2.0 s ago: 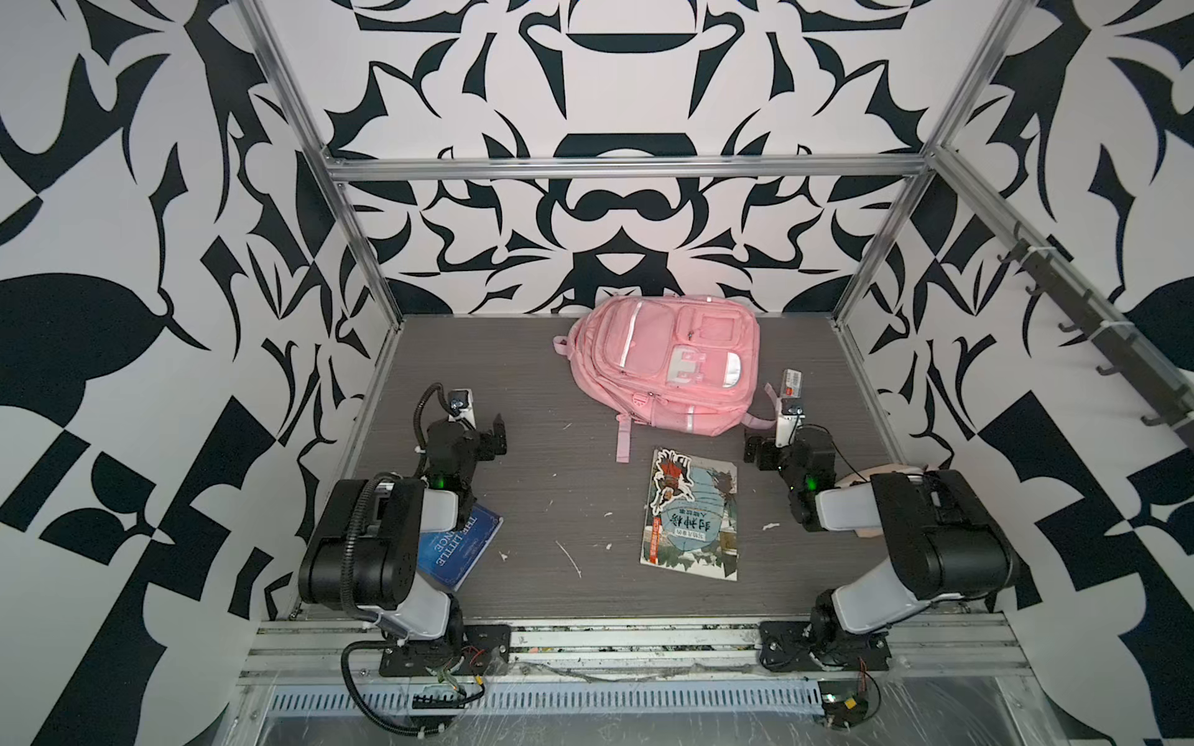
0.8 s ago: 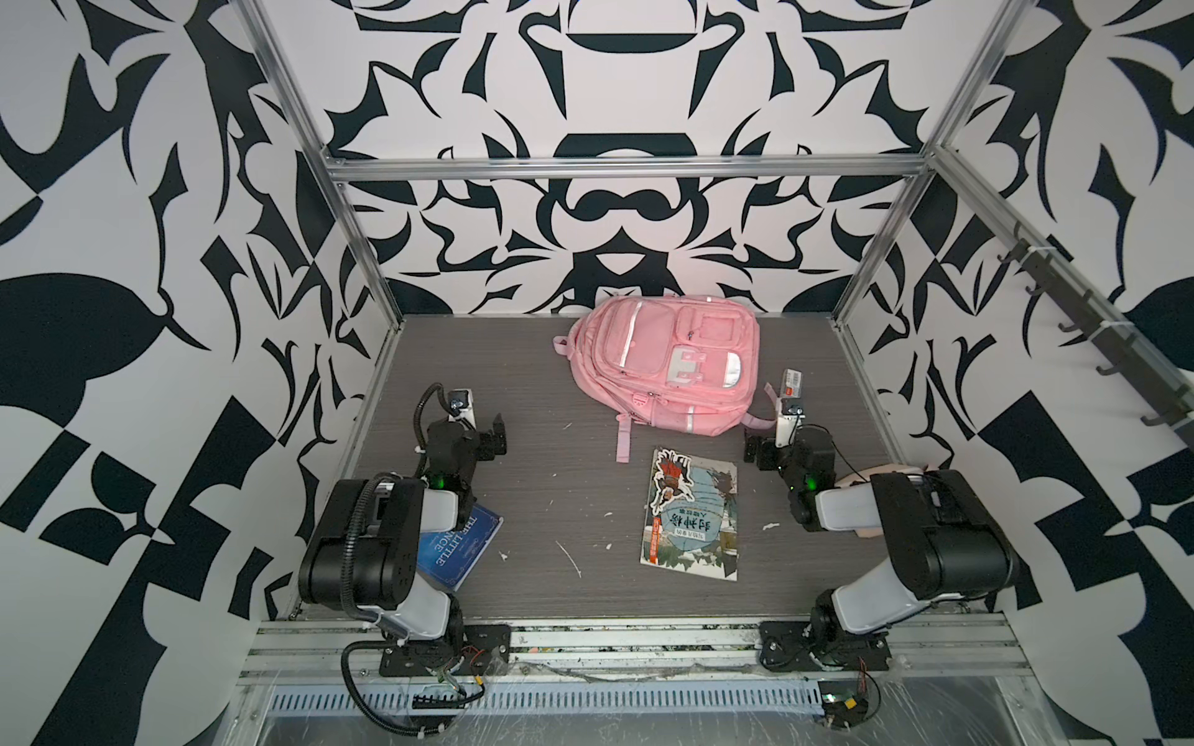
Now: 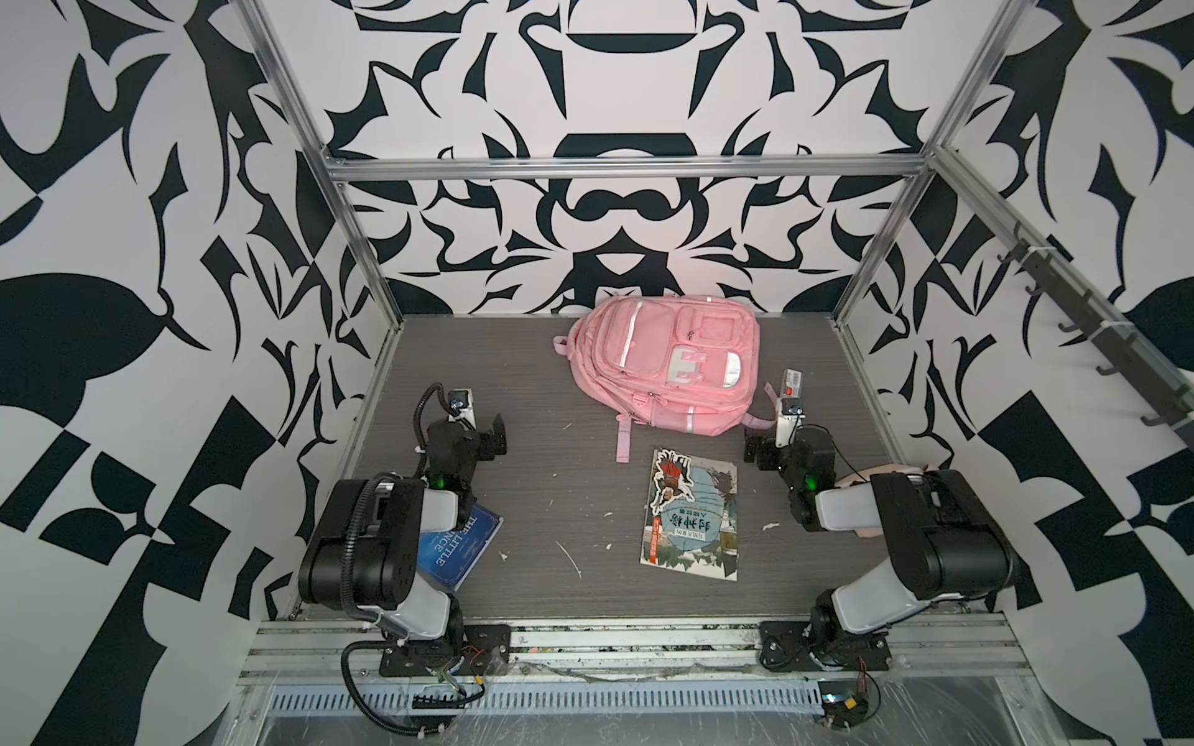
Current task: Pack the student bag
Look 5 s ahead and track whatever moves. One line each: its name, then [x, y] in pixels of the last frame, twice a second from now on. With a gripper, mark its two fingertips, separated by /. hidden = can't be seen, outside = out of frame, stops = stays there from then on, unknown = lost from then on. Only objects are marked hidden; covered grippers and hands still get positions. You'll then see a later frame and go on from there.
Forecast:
robot's left gripper: [452, 418]/[498, 416] [442, 405]/[491, 401] [488, 412]/[531, 392] [584, 389]/[625, 367] [612, 378]/[646, 356] [574, 373]/[607, 349] [582, 367]/[610, 344] [593, 369]/[599, 363] [591, 355]/[592, 354] [580, 356]/[580, 355] [600, 391]/[602, 390]
robot's right gripper: [748, 430]/[792, 429] [761, 390]/[808, 395] [706, 387]/[752, 393] [701, 390]/[746, 396] [719, 400]/[766, 407] [726, 414]/[774, 425] [740, 412]/[790, 424] [744, 414]/[794, 426] [759, 414]/[803, 437] [721, 416]/[748, 451] [709, 445]/[728, 489]

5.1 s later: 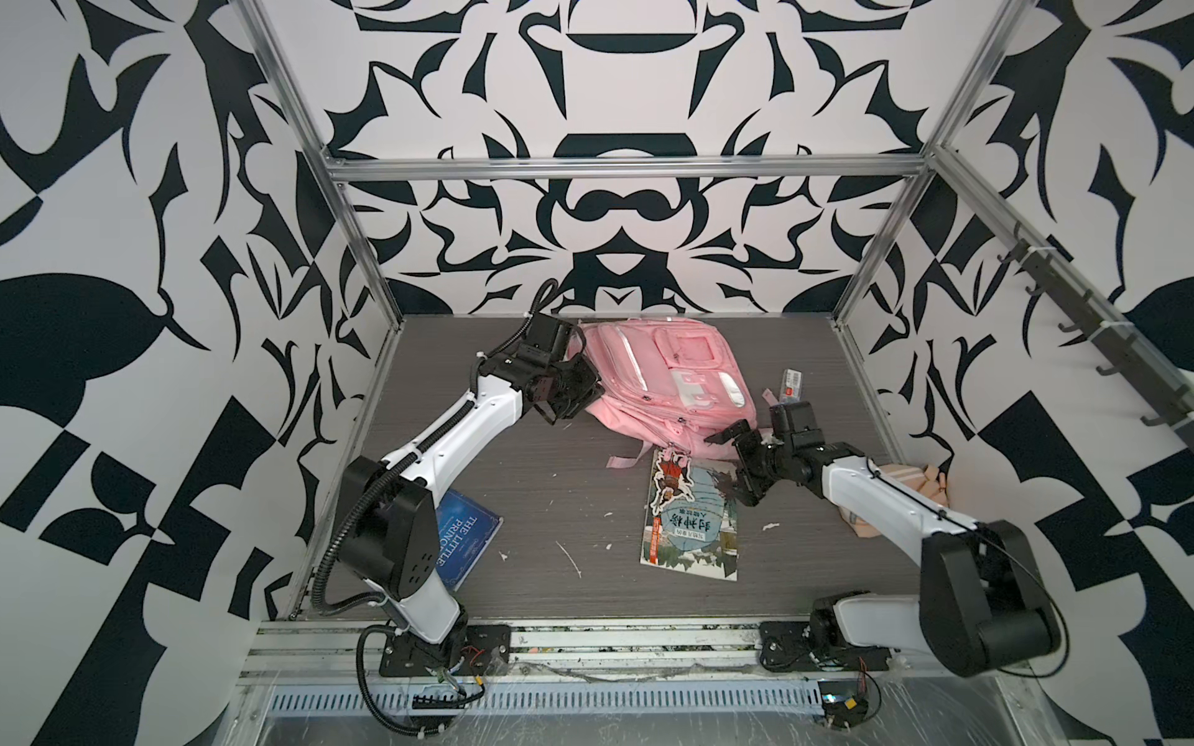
pink backpack: [660, 386] [619, 392] [619, 429] stops
robot's left gripper: [604, 393]/[605, 392] [608, 435]/[609, 434] [631, 471]/[670, 459] [524, 454]/[563, 429] [531, 465]/[566, 445] [535, 467]/[566, 446] [527, 462]/[561, 437] [520, 462]/[553, 434] [514, 476]/[547, 446] [520, 468]/[551, 438] [506, 461]/[535, 429]
robot's right gripper: [707, 440]/[724, 484] [689, 382]/[704, 413] [684, 370]/[709, 395] [716, 459]/[735, 463] [709, 479]/[731, 477] [701, 476]/[717, 473] [697, 479]/[710, 475] [689, 467]/[695, 465] [700, 458]/[702, 458] [701, 467]/[702, 466] [699, 469]/[706, 463]

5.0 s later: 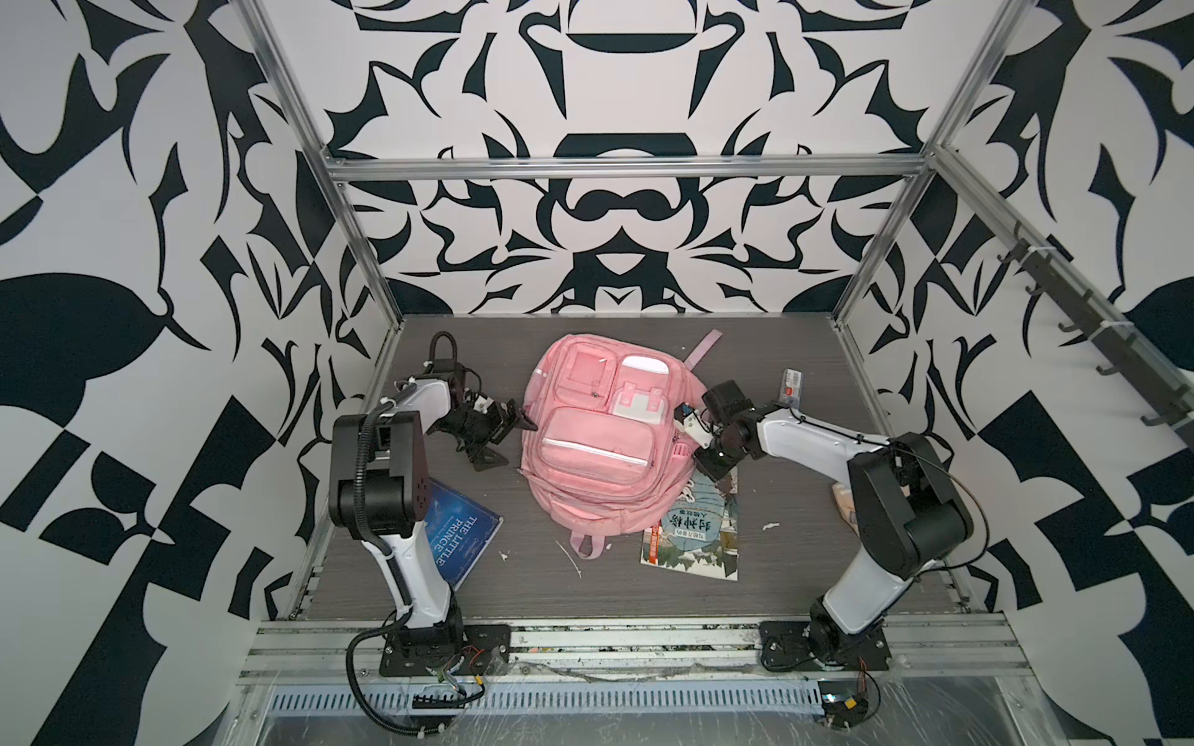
pink backpack: [612, 435] [616, 435] [620, 435] [635, 433] [646, 425] [635, 415] [610, 419] [602, 428] [627, 434] [630, 436] [635, 428]
robot's left gripper: [507, 461]/[536, 429] [499, 459]/[527, 426] [504, 484]/[534, 452] [570, 510]/[584, 497] [581, 471]/[582, 468] [564, 433]/[564, 430] [552, 457]/[553, 454] [536, 503]/[572, 466] [589, 454]/[630, 463] [644, 455]/[674, 478] [658, 452]/[659, 453]
robot's right gripper: [699, 469]/[706, 463] [699, 471]/[704, 467] [709, 460]/[710, 459] [721, 465]/[723, 463] [726, 472]/[728, 471] [670, 499]/[672, 498] [624, 492]/[626, 490] [658, 483]/[660, 482] [699, 482]/[701, 481] [721, 479]/[723, 478] [718, 474]/[720, 473]

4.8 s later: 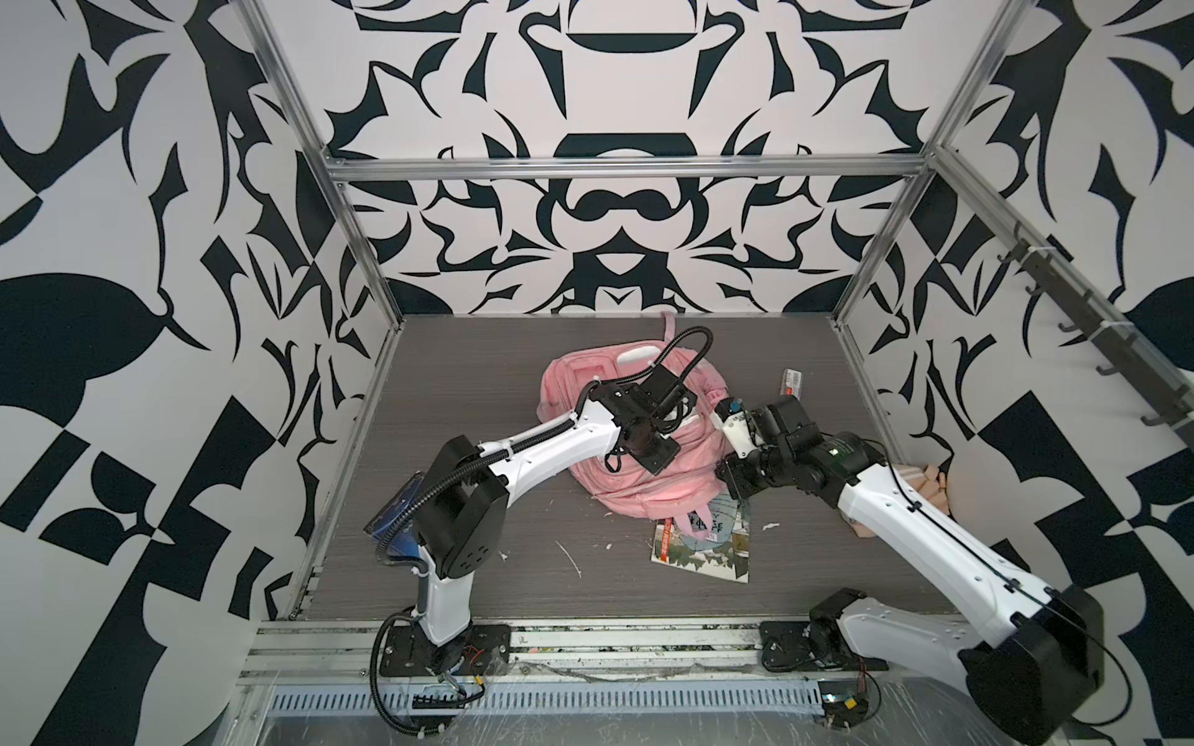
pink backpack: [634, 429] [636, 425] [623, 420] [624, 416] [624, 413] [623, 411] [622, 409] [623, 408] [629, 403] [621, 401] [616, 410]
robot's left gripper: [657, 453]/[658, 453] [657, 439]/[658, 440] [635, 404]/[636, 404] [646, 388]/[648, 387] [642, 387]/[643, 386] [641, 386]/[643, 385] [642, 395]/[644, 393] [647, 398]/[648, 397] [651, 372]/[652, 370] [648, 373]/[649, 371] [645, 390]/[646, 388]
robot's right gripper: [718, 473]/[720, 472] [719, 472]/[721, 471] [693, 466]/[695, 464] [644, 479]/[645, 477] [643, 476]/[645, 474] [657, 475]/[658, 473] [663, 466]/[664, 464] [659, 479]/[661, 478] [640, 473]/[642, 471] [603, 478]/[605, 476] [600, 491]/[621, 464]

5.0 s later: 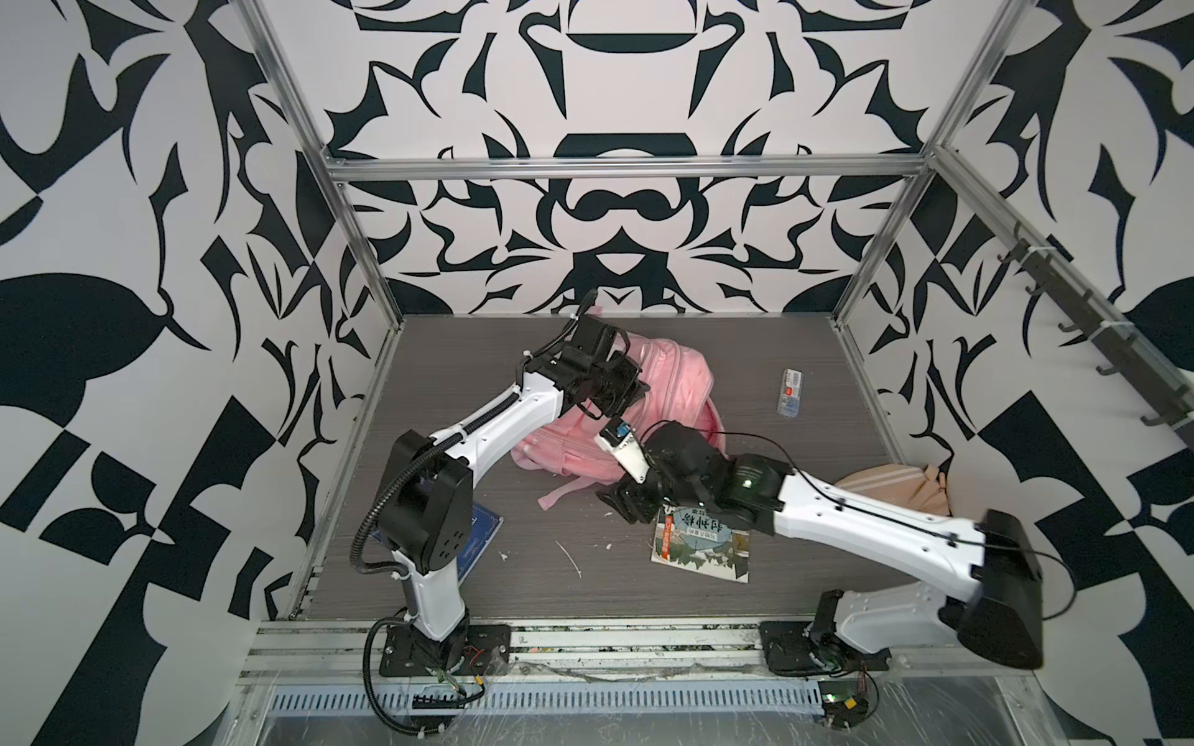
pink backpack: [616, 410] [601, 420] [611, 415] [623, 412] [633, 412] stops
robot's left gripper: [645, 390]/[646, 388] [644, 396]/[645, 394] [645, 363]/[646, 361] [655, 363]/[655, 361] [667, 362]/[668, 360] [670, 360]/[671, 358] stops
robot's right gripper: [600, 491]/[621, 464] [665, 496]/[684, 475] [656, 498]/[682, 482] [679, 478]/[702, 471] [684, 469]/[705, 462] [692, 462]/[703, 458] [688, 463]/[695, 461] [690, 461]/[694, 460] [674, 478]/[677, 476] [657, 479]/[659, 477] [627, 483]/[646, 468]

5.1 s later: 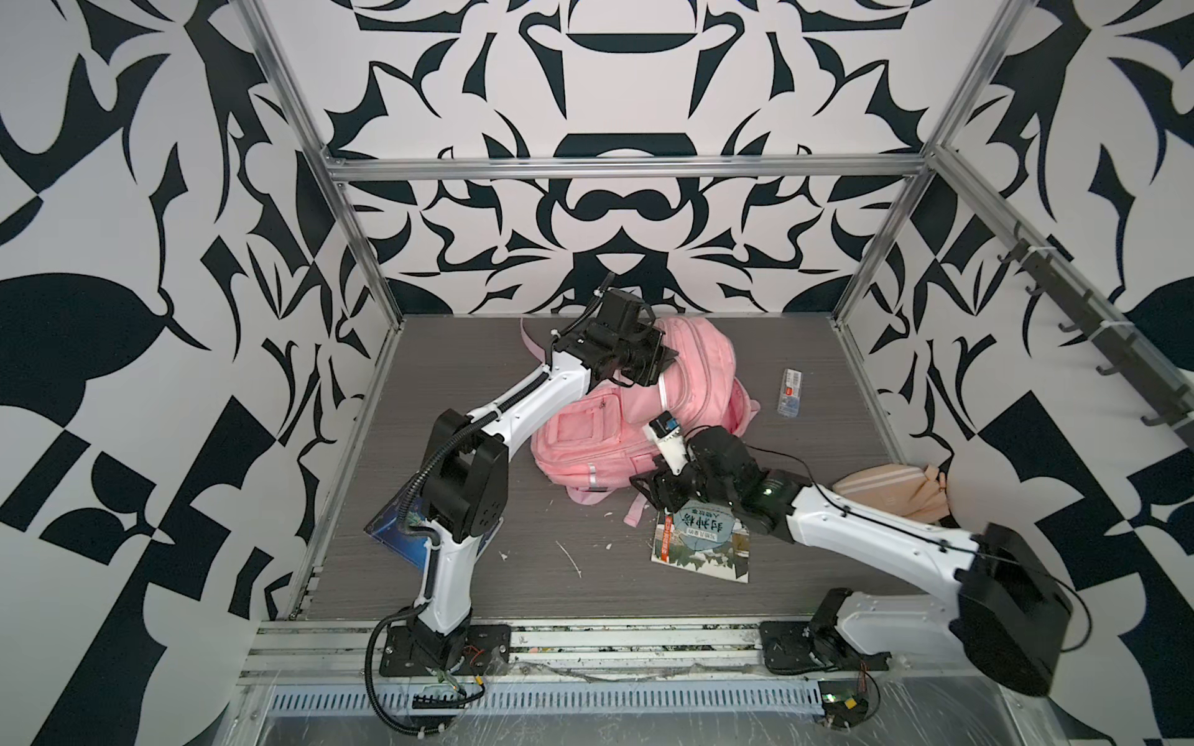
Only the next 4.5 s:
pink backpack: [640, 407] [596, 414] [585, 415] [582, 415] stops
illustrated picture book: [701, 517] [701, 517] [701, 517] [701, 517] [701, 517] [701, 517] [701, 515] [704, 506] [712, 471] [716, 408]
robot's left gripper: [673, 354]/[674, 353] [630, 368]/[631, 366] [628, 378]/[636, 373] [619, 389]/[648, 382] [622, 479]/[655, 480] [635, 520]/[663, 522] [652, 519]/[670, 518] [660, 520]/[672, 519] [669, 509]/[689, 509] [605, 411]/[620, 411]
robot's right gripper: [632, 478]/[655, 460] [727, 438]/[763, 447] [736, 449]/[771, 472] [746, 469]/[780, 495] [754, 484]/[788, 514] [737, 493]/[763, 518] [722, 488]/[741, 510] [722, 494]/[732, 502] [743, 477]/[744, 478] [745, 396]/[746, 396]

